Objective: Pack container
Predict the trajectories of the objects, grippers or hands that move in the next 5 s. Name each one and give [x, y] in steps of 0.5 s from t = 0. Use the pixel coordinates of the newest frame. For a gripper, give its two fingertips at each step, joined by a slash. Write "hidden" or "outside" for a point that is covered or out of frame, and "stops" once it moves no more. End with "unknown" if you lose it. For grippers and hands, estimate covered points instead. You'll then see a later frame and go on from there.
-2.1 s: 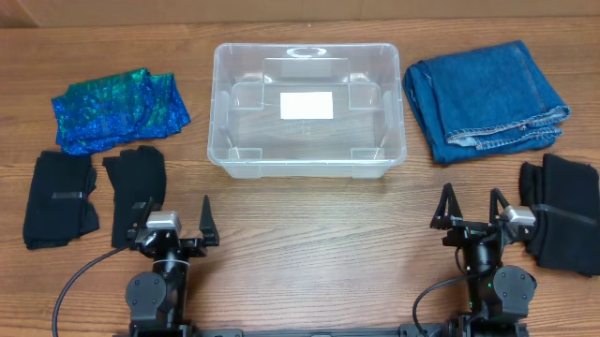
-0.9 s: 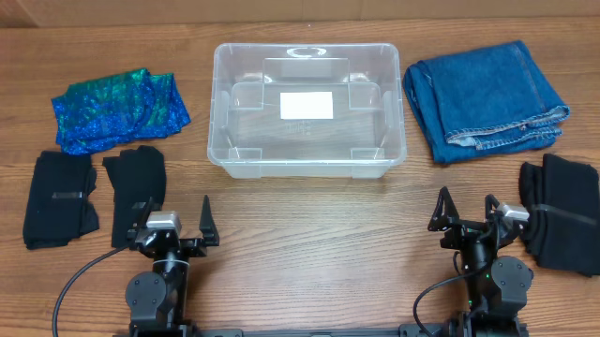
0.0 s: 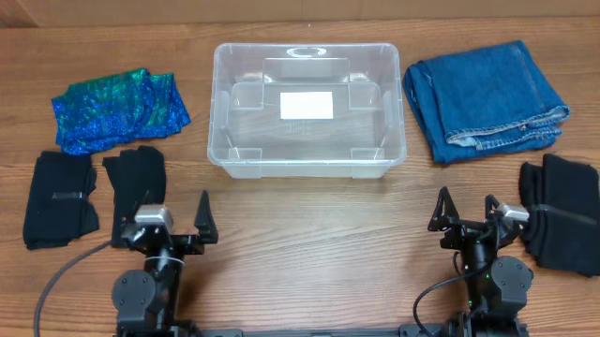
blue-green sequin cloth: [118, 110] [118, 110] [118, 110] [118, 110] [114, 110] [121, 86] [192, 53] [250, 51] [269, 73] [279, 79] [289, 122]
robot's left gripper: [151, 191]/[203, 190] [157, 132]/[211, 141] [97, 125]/[136, 98] [99, 114]/[144, 112] [130, 114]/[170, 125] [130, 91]/[131, 91] [145, 3]/[147, 2] [270, 9]/[271, 10] [283, 50]/[284, 52] [289, 43]/[297, 78] [301, 56]/[327, 74]

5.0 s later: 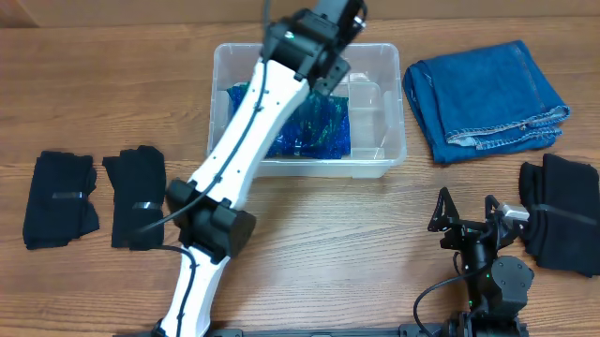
narrow black folded garment: [137, 197] [137, 197] [137, 197] [137, 197] [137, 197] [152, 185] [185, 126] [248, 72] [363, 97] [363, 103] [363, 107]
robot's left gripper: [301, 56]/[327, 74] [216, 84]/[248, 86] [128, 152]/[192, 146] [127, 177]/[174, 163] [126, 177]/[171, 172] [141, 180]/[154, 178] [150, 91]/[157, 88] [302, 2]/[309, 2] [363, 71]/[368, 71] [350, 83]/[390, 79] [379, 60]/[385, 61]

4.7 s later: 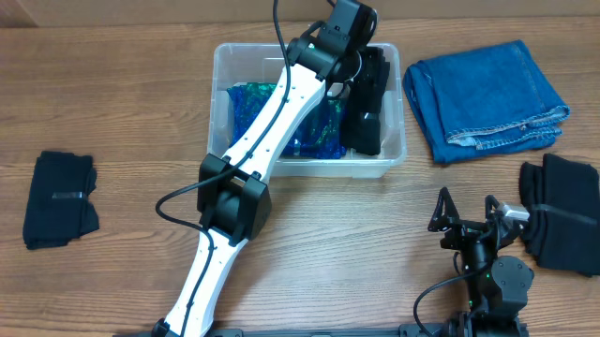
small black folded garment: [60, 199] [60, 199] [60, 199] [60, 199] [60, 199] [60, 199] [60, 199] [60, 199] [108, 167] [187, 114] [267, 60]
robot's left gripper: [363, 67]/[382, 68] [370, 73]/[376, 75] [360, 90]/[370, 93] [281, 43]/[332, 56] [124, 95]/[194, 93] [53, 194]/[106, 170] [71, 183]/[121, 183] [57, 186]/[105, 187] [71, 179]/[85, 179] [91, 113]/[92, 113] [260, 18]/[261, 18]

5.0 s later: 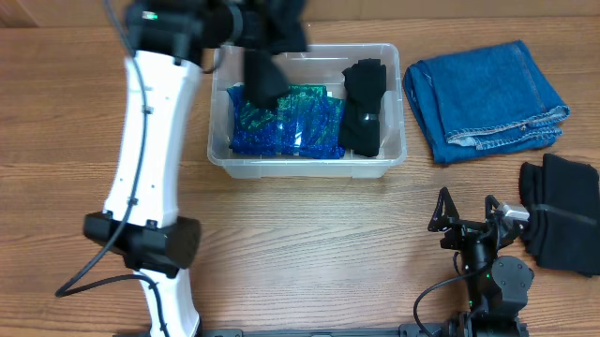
small black folded garment: [267, 60] [315, 81] [363, 103] [362, 103] stops
robot's left gripper: [260, 18]/[261, 18] [340, 60]/[340, 60] [376, 70]/[378, 70] [363, 65]/[366, 66] [372, 82]/[372, 82] [375, 73]/[375, 73] [251, 46]/[286, 48] [106, 77]/[155, 69] [66, 99]/[110, 83] [57, 104]/[108, 82] [58, 104]/[109, 82]

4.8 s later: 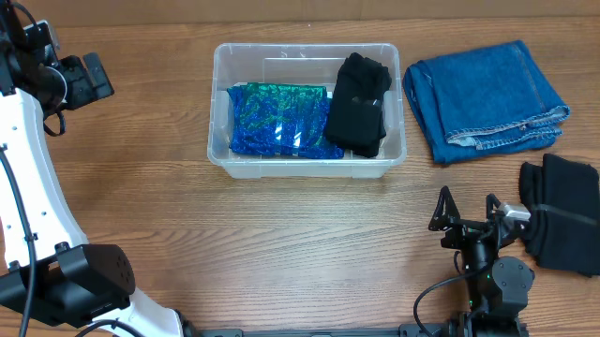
large black folded garment: [563, 214] [563, 214] [563, 214] [563, 214] [563, 214] [563, 214] [563, 214] [562, 214] [556, 204] [502, 127] [380, 67]
robot's right gripper: [445, 188]/[489, 196] [459, 152]/[508, 163] [444, 111]/[480, 137] [475, 118]/[494, 157] [473, 124]/[493, 162] [523, 161]/[563, 194] [526, 170]/[577, 188] [519, 192]/[567, 211] [546, 208]/[548, 209] [573, 112]/[575, 113] [364, 51]/[365, 49]

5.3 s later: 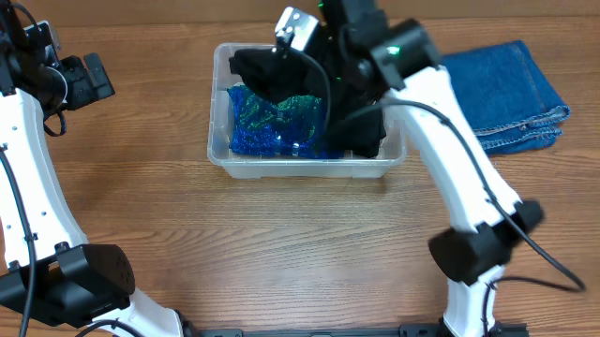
large black folded garment: [292, 77] [279, 90] [279, 102] [284, 113] stops
folded blue jeans: [484, 101] [484, 101] [484, 101] [484, 101] [484, 101] [484, 101] [484, 101] [484, 101] [483, 101] [480, 100] [496, 92]
robot's right gripper: [313, 66]/[314, 64] [292, 79]/[293, 78] [293, 104]/[300, 90] [284, 104]/[315, 67] [283, 60]/[316, 48] [266, 118]/[293, 110] [305, 70]/[350, 65] [511, 61]/[546, 99] [482, 126]/[498, 165] [478, 128]/[480, 131] [517, 82]/[519, 85]

